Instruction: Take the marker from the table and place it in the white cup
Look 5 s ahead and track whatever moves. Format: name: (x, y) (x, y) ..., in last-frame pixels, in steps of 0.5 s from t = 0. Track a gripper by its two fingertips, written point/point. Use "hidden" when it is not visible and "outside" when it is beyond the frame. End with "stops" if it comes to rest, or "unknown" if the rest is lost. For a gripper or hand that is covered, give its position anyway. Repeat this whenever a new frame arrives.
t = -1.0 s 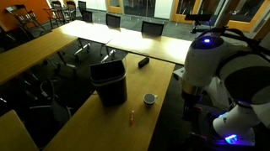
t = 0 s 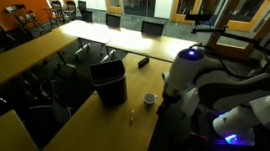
gripper: (167, 104)/(160, 115) (150, 105)/(139, 110) (144, 107)/(133, 108) (143, 107)/(132, 107) (138, 109)/(128, 107) (136, 112)/(127, 111) (138, 114)/(129, 114) (135, 116)/(128, 116) (132, 116)/(130, 116) (129, 105)/(127, 105) (138, 97)/(136, 96)

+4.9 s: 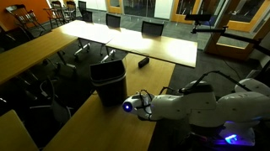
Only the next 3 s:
orange and white marker: hidden (145, 93) (147, 94) (150, 95) hidden hidden hidden
gripper: (137, 98)/(135, 97) (144, 94)/(142, 93) (155, 91)/(153, 90) (155, 95)/(153, 94) (152, 97)/(147, 95) (145, 100)/(137, 97) (141, 103)/(132, 100)

